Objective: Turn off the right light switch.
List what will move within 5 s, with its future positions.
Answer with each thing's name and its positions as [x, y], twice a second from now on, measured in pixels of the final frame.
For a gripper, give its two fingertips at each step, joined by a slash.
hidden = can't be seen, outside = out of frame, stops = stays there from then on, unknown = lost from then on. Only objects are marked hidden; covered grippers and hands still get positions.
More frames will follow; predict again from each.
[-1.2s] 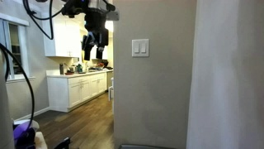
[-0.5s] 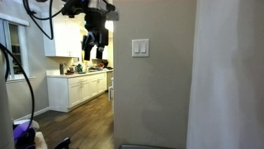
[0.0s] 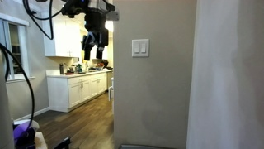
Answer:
gripper: [99, 59]/[88, 61] [99, 59]/[88, 61] [99, 59]/[88, 61] [102, 58]/[91, 60] [115, 56]/[103, 58] [124, 59]/[112, 61] [128, 59]/[116, 60] [131, 59]/[120, 60] [128, 62]/[124, 62] [132, 64]/[132, 64] [138, 60]/[138, 60]

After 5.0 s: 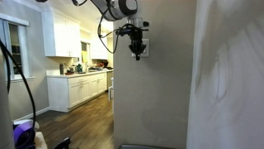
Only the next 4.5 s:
gripper: [138, 60]/[138, 60] [142, 56]/[142, 56] [144, 55]/[144, 55] [145, 52]/[145, 52] [144, 51]/[144, 51] [142, 51]/[142, 51] [142, 53]/[142, 53] [141, 56]/[141, 56] [140, 59]/[140, 59] [140, 61]/[138, 60]

